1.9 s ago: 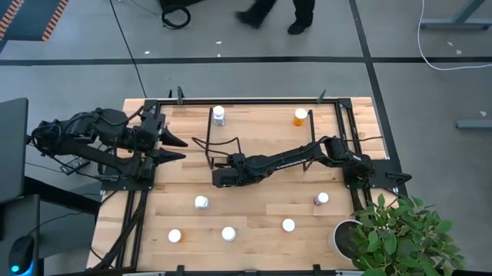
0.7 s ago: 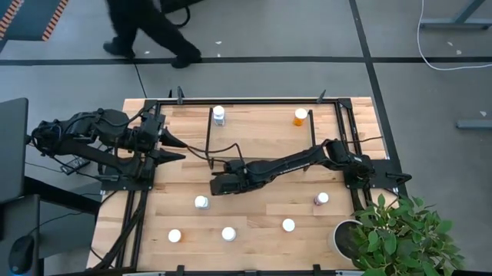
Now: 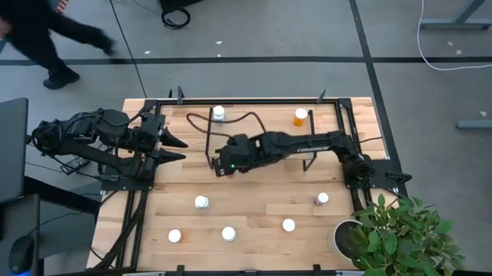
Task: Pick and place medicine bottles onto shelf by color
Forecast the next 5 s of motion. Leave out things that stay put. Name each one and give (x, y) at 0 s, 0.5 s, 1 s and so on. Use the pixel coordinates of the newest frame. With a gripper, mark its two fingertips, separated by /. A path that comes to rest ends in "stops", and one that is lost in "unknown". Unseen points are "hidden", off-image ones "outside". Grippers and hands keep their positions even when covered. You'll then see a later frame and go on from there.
robot's right gripper: (225, 165)/(237, 163) (234, 131)/(246, 129) (238, 122)/(250, 120) (238, 117)/(250, 116) (238, 116)/(250, 115) (239, 110)/(251, 110) (238, 111)/(249, 109) (241, 102)/(252, 100) (231, 132)/(242, 128) (243, 191)/(255, 184) (269, 231)/(286, 222)

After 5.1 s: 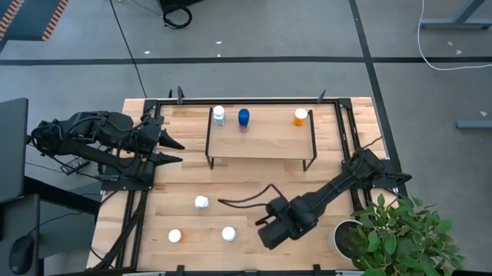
orange bottle with white cap: hidden hidden hidden hidden hidden hidden (268, 185) (265, 157) (265, 130) (268, 122) (271, 119)
robot's right gripper: (273, 235)/(291, 226) (279, 236)/(297, 230) (280, 232)/(298, 227) (279, 232)/(295, 227) (278, 226)/(291, 223) (281, 229)/(292, 225) (264, 212)/(275, 208) (256, 152)/(267, 148) (259, 129)/(271, 127) (262, 123)/(272, 120) (265, 122)/(272, 114)

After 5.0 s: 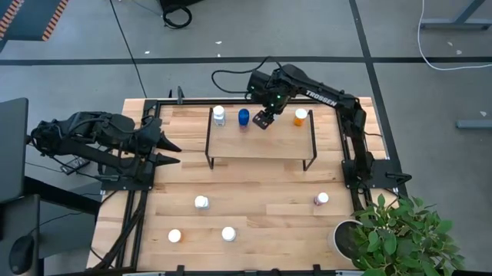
robot's left gripper: (182, 151)/(180, 161) (182, 148)/(181, 158) (185, 138)/(186, 148) (191, 137)/(192, 146) (194, 136)/(195, 145) (194, 136)/(195, 145) (194, 136)/(195, 145) (194, 136)/(195, 145) (194, 138)/(195, 147) (194, 140)/(194, 150) (186, 160)/(186, 171)
robot's right gripper: (265, 122)/(272, 114) (267, 120)/(272, 112) (270, 116)/(275, 107) (271, 117)/(275, 108) (275, 124)/(279, 115) (272, 124)/(276, 115) (269, 123)/(274, 115) (269, 124)/(275, 115) (270, 126)/(279, 115) (272, 116)/(284, 107) (262, 155)/(276, 145)

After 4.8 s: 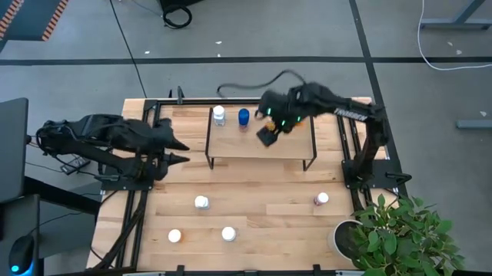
square white bottle: (202, 203) (202, 203) (202, 203) (202, 203) (202, 204) (202, 205) (206, 194) (214, 165) (219, 147) (217, 145) (216, 143)
robot's left gripper: (190, 149)/(190, 159) (193, 170)/(191, 182) (197, 188)/(193, 203) (199, 195)/(198, 209) (200, 195)/(200, 209) (203, 196)/(203, 207) (206, 193)/(205, 204) (220, 156)/(219, 167) (218, 136)/(217, 147) stops
robot's right gripper: (265, 138)/(278, 129) (260, 177)/(276, 170) (268, 218)/(283, 205) (272, 223)/(283, 207) (270, 221)/(282, 205) (269, 219)/(280, 204) (270, 222)/(283, 207) (272, 225)/(285, 211) (267, 217)/(281, 205) stops

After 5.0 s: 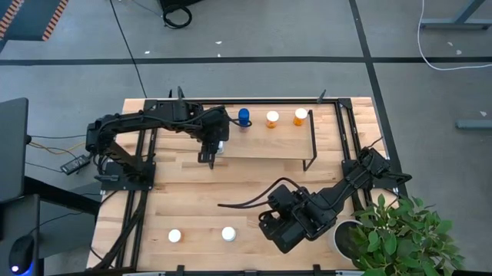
robot's left gripper: (218, 137)/(217, 149) (221, 133)/(221, 146) (226, 123)/(226, 138) (202, 141)/(202, 155) (177, 160)/(178, 172) (178, 178)/(181, 188) (178, 188)/(180, 198) stops
robot's right gripper: (265, 214)/(280, 202) (263, 215)/(278, 203) (263, 215)/(278, 203) (254, 221)/(267, 207) (231, 234)/(239, 216) (222, 242)/(227, 221) (225, 246)/(229, 225) (225, 241)/(230, 222) (227, 237)/(230, 224) (227, 237)/(230, 224) (233, 213)/(239, 201)

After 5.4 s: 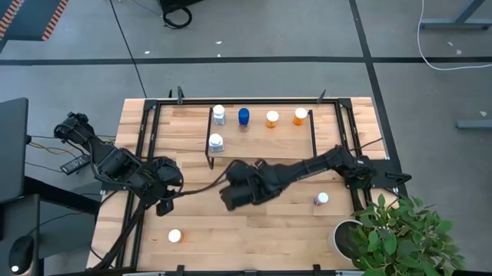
robot's left gripper: (182, 186)/(183, 195) (182, 174)/(184, 183) (185, 163)/(187, 172) (188, 160)/(190, 170) (188, 160)/(190, 170) (189, 160)/(191, 170) (188, 164)/(189, 174) (180, 187)/(176, 200) (166, 214)/(158, 229) (172, 225)/(164, 240) (176, 227)/(168, 242)
robot's right gripper: (232, 182)/(241, 174) (240, 149)/(251, 143) (241, 135)/(252, 129) (238, 140)/(249, 134) (238, 139)/(249, 133) (237, 139)/(250, 132) (235, 150)/(248, 142) (238, 182)/(251, 173) (245, 206)/(257, 194) stops

